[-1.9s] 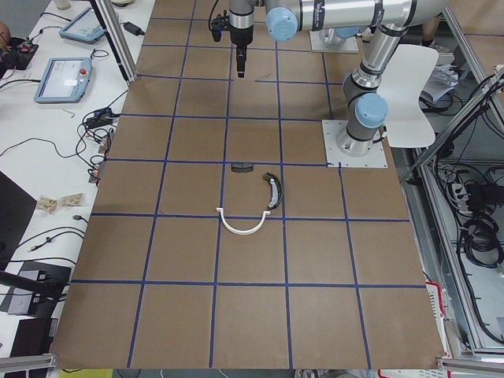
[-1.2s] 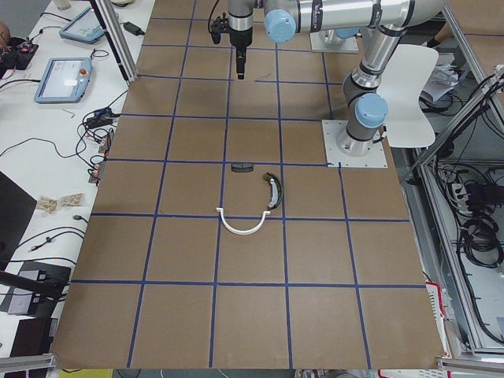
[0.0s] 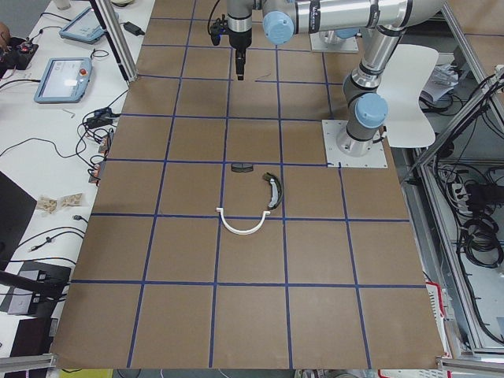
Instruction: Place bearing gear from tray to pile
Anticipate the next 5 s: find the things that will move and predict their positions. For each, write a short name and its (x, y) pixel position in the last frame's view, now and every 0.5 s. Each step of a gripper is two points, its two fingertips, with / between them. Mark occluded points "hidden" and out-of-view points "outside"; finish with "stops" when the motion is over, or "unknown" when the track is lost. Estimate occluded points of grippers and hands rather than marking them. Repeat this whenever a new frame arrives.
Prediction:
robot's left gripper: (241, 80)/(242, 65) (241, 81)/(242, 65) (237, 82)/(239, 66) (234, 83)/(236, 68) (234, 83)/(236, 68) (234, 83)/(236, 68) (235, 84)/(236, 69) (234, 87)/(236, 72) (235, 88)/(236, 73) (235, 88)/(236, 73) (235, 91)/(236, 77)

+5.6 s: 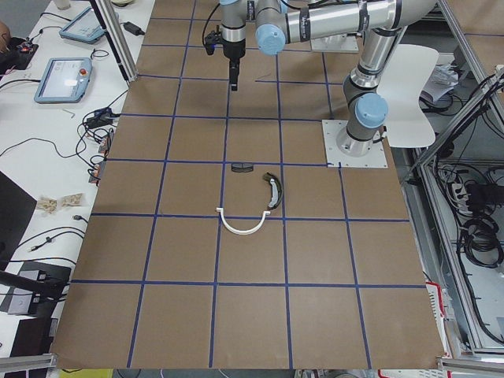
robot's left gripper: (234, 91)/(236, 77) (235, 90)/(236, 76) (236, 83)/(237, 68) (240, 80)/(242, 65) (243, 85)/(244, 69) (242, 88)/(243, 72) (241, 89)/(243, 74) (240, 84)/(243, 70) (242, 85)/(244, 72) (244, 91)/(247, 79) (242, 93)/(245, 83)
robot's right gripper: outside outside (220, 20)/(219, 17) (230, 52)/(230, 49) (241, 78)/(241, 75) (243, 84)/(244, 80) (230, 66)/(230, 54) (225, 27)/(223, 16) outside outside outside

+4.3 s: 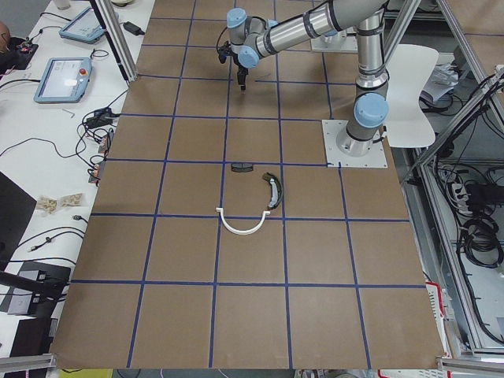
small black bearing gear: (243, 88) (243, 88) (243, 88) (242, 87) (238, 90) (226, 119) (215, 147) (228, 172) (237, 184) (241, 186) (243, 186)
robot's left gripper: (244, 89)/(247, 76) (243, 92)/(245, 80) (243, 93)/(244, 85) (243, 90)/(244, 87) (237, 89)/(237, 85) (214, 106)/(215, 102) (215, 149)/(215, 144) (234, 178)/(234, 172) (242, 182)/(242, 177) (244, 184)/(244, 179) (241, 189)/(241, 170)

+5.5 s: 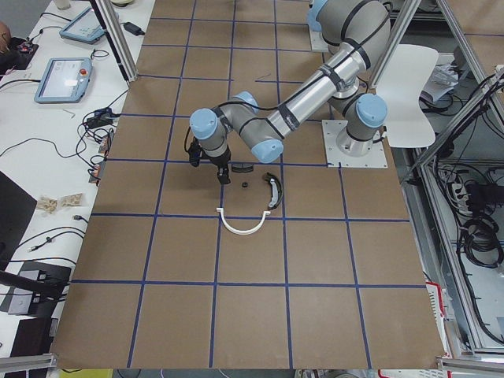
small black bearing gear: hidden hidden (226, 39) hidden hidden hidden (244, 88) stops
robot's left gripper: (228, 182)/(228, 162) (219, 158)/(219, 138) (219, 153)/(219, 134) (219, 153)/(220, 133) (219, 150)/(220, 131) (217, 139)/(220, 121) (218, 115)/(222, 99) (225, 91)/(227, 77) (234, 88)/(236, 74) (243, 93)/(246, 79) (244, 93)/(246, 82)
robot's right gripper: outside outside (223, 28)/(221, 26) (236, 60)/(235, 57) (243, 82)/(243, 79) (241, 84)/(242, 78) (229, 58)/(231, 47) (230, 11)/(232, 1) outside stops

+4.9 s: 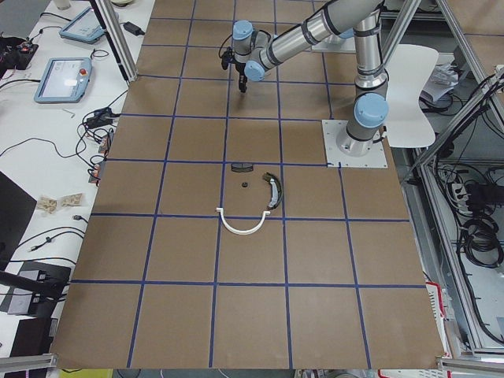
small black bearing gear: (244, 88) (244, 88) (237, 101) (229, 116) (221, 131) (228, 154) (236, 178) (242, 193) (243, 192) stops
robot's left gripper: (243, 93)/(246, 82) (244, 91)/(245, 87) (243, 90)/(243, 86) (231, 96)/(232, 92) (221, 130)/(222, 126) (233, 170)/(234, 166) (242, 189)/(242, 184) (245, 190)/(245, 185) (245, 192)/(245, 185) (234, 189)/(234, 169) (218, 139)/(221, 120)

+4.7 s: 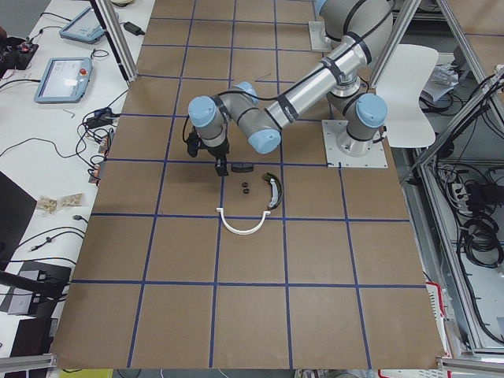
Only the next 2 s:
robot's left gripper: (227, 176)/(227, 155) (217, 121)/(222, 103) (227, 78)/(234, 64) (240, 59)/(247, 44) (244, 67)/(249, 51)

